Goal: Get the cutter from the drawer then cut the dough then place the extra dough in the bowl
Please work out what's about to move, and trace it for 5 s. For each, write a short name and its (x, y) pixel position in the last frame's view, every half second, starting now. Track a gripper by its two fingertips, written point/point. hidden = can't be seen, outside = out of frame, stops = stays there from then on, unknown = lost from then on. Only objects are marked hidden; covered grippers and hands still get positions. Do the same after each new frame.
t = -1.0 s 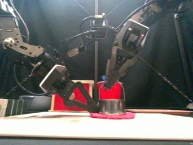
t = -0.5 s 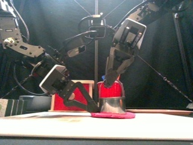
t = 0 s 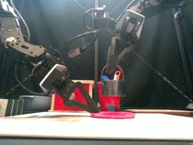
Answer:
metal round cutter with handle: (113, 83) (149, 90) (151, 97) (153, 102) stops
pink dough: (113, 115) (102, 115) (99, 114) (96, 113) (96, 114) (96, 114) (96, 114) (95, 114) (86, 100) (72, 77) (59, 62)
left gripper: (97, 113)/(99, 111) (86, 112)/(88, 110) (84, 110)/(86, 108) (84, 105)/(86, 103) (88, 97)/(90, 95) (89, 108)/(91, 105) (91, 114)/(93, 112) (92, 114)/(94, 112) (84, 98)/(85, 97) (70, 73)/(69, 73) (57, 55)/(55, 56)
right gripper: (110, 72)/(108, 71) (144, 79)/(142, 79) (143, 82)/(140, 82) (141, 84)/(138, 84) (137, 83)/(134, 82) (134, 86)/(131, 86) (132, 88)/(129, 88) stops

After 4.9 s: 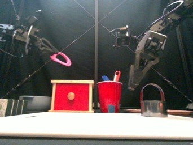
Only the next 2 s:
pink dough: (61, 59) (51, 73) (41, 86) hidden hidden
left gripper: (58, 52)/(57, 54) (51, 65)/(49, 66) (43, 77)/(41, 79) (43, 79)/(40, 82) (53, 59)/(51, 66)
right gripper: (133, 89)/(129, 89) (132, 89)/(129, 88) (132, 89)/(129, 88) (132, 88)/(128, 88) (116, 68)/(115, 73)

